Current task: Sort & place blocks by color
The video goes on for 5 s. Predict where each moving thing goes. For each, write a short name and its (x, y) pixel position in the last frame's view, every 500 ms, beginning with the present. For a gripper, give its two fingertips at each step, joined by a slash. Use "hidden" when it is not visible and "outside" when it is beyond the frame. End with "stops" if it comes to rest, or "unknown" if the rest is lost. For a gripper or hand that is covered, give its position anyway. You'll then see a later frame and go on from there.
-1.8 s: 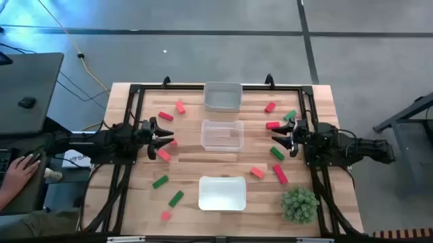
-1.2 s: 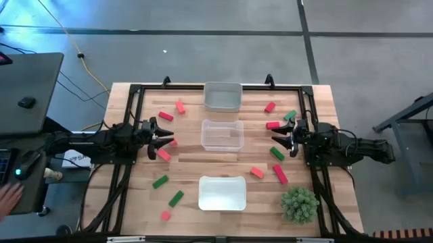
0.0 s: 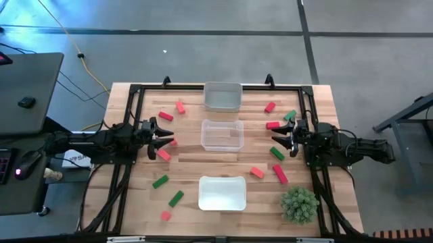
robot's left gripper: (174, 135)/(174, 139) (174, 135)/(174, 140) (174, 135)/(174, 140) (174, 135)/(174, 140) (174, 135)/(174, 139) (174, 135)/(174, 139) (172, 126)/(173, 132) (168, 113)/(170, 120) (172, 120)/(174, 127) (174, 127)/(176, 134) (174, 136)/(176, 142)

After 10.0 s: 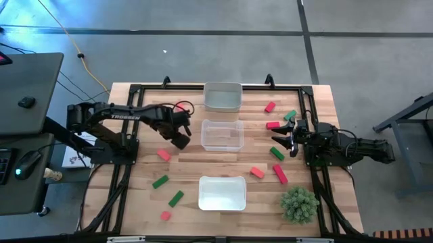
small red cube: (173, 142) hidden (177, 142) (178, 142) hidden hidden (201, 108) (207, 111) (214, 121) (217, 132) (217, 134)
robot's left gripper: (173, 139)/(177, 142) (174, 138)/(181, 141) (175, 140)/(182, 143) (177, 142)/(182, 145) (178, 145)/(181, 147) (182, 134)/(184, 136) (201, 109)/(202, 113) (209, 106)/(210, 111) (216, 122)/(217, 126) (217, 132)/(218, 135) (217, 133)/(218, 136)

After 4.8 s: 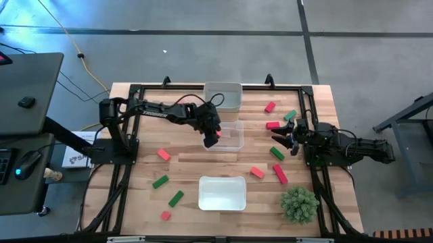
robot's left gripper: (217, 133)/(218, 136) (216, 134)/(217, 137) (216, 134)/(218, 138) (216, 130)/(218, 135) (218, 117)/(220, 123) (216, 108)/(218, 114) stops
robot's right gripper: (272, 136)/(271, 131) (272, 133)/(272, 128) (272, 130)/(272, 126) (277, 119)/(277, 116) (283, 110)/(284, 106) (276, 110)/(281, 105) (272, 106)/(280, 98) (269, 120)/(272, 110) (271, 128)/(272, 119) (273, 129)/(273, 120) (275, 127)/(275, 119)

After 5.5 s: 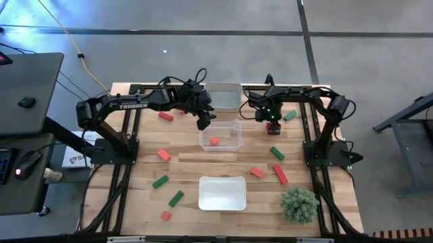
red rectangular block: (273, 126) (273, 126) (272, 126) (272, 126) (256, 119) (240, 112) (229, 110) (228, 114) stops
robot's left gripper: (214, 110)/(216, 117) (214, 110)/(216, 117) (214, 110)/(216, 117) (214, 110)/(216, 117) (215, 110)/(216, 117) (217, 112)/(217, 119) (220, 115)/(221, 120) (223, 114)/(223, 120) (227, 113)/(226, 119) stops
robot's right gripper: (276, 130)/(276, 121) (275, 127)/(275, 122) (276, 130)/(277, 126) (271, 129)/(273, 126) (252, 122)/(254, 119) (237, 116)/(239, 114) (229, 115)/(230, 111) (228, 120)/(228, 116) (226, 120)/(227, 116) stops

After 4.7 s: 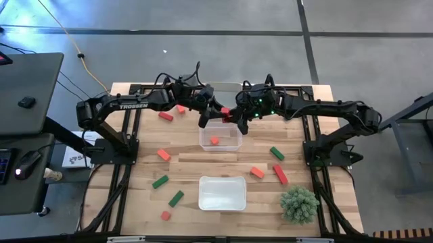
red rectangular block: (225, 115) (224, 113) (221, 108) (216, 100) (211, 93) (211, 93) (212, 95) (212, 98) stops
robot's left gripper: (228, 113)/(227, 116) (227, 112)/(227, 115) (222, 102)/(222, 106) (212, 85)/(213, 89) (210, 88)/(212, 92) (212, 92)/(213, 96) (213, 94)/(214, 98) (213, 93)/(215, 98) (212, 91)/(214, 96) (202, 92)/(204, 98) (193, 113)/(196, 118)
robot's right gripper: (225, 118)/(226, 115) (225, 118)/(226, 112) (226, 109)/(231, 102) (227, 106)/(232, 101) (227, 106)/(232, 101) (227, 106)/(232, 101) (227, 106)/(232, 101) (227, 106)/(232, 101) (227, 106)/(232, 101) (227, 107)/(233, 102) (231, 111)/(237, 106)

